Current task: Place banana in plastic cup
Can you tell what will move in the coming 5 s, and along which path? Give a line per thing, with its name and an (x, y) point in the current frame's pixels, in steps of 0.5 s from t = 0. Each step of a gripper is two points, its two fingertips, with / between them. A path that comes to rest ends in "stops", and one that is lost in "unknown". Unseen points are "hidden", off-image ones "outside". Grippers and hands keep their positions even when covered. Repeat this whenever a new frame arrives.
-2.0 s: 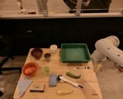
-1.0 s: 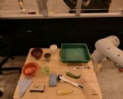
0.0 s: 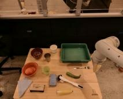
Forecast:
robot's right gripper: (94, 71)/(91, 57) (93, 76)/(91, 61) (90, 80)/(89, 65) (88, 81)/(88, 66) (88, 81)/(88, 66) (86, 87)/(84, 71) (84, 90)/(82, 75) (81, 93)/(80, 78) (78, 97)/(77, 81) outside/(73, 83) outside/(73, 83)

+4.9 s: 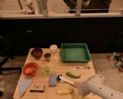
yellow banana: (65, 92) (65, 92) (65, 92) (64, 94) (64, 96) (59, 96) (54, 92) (49, 87) (48, 87) (46, 86) (43, 82)
robot's right gripper: outside/(73, 83) outside/(69, 85) outside/(67, 89) (68, 97)/(68, 94) (68, 96)/(68, 95) (63, 96)/(62, 95) (59, 92)/(59, 91) (54, 87)/(53, 86) (53, 87)/(53, 86) (52, 86)/(52, 85) (48, 82)/(48, 81)

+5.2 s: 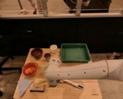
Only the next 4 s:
yellow banana: (42, 81) (40, 75) (42, 71) (42, 70) stops
robot's right gripper: (47, 80)/(46, 79) (45, 75)/(45, 74) (46, 71)/(45, 70) (46, 69)/(46, 68) (45, 69)/(45, 68) (45, 69)/(45, 67) (45, 69)/(45, 68) (46, 72)/(44, 64) (47, 75)/(44, 62)

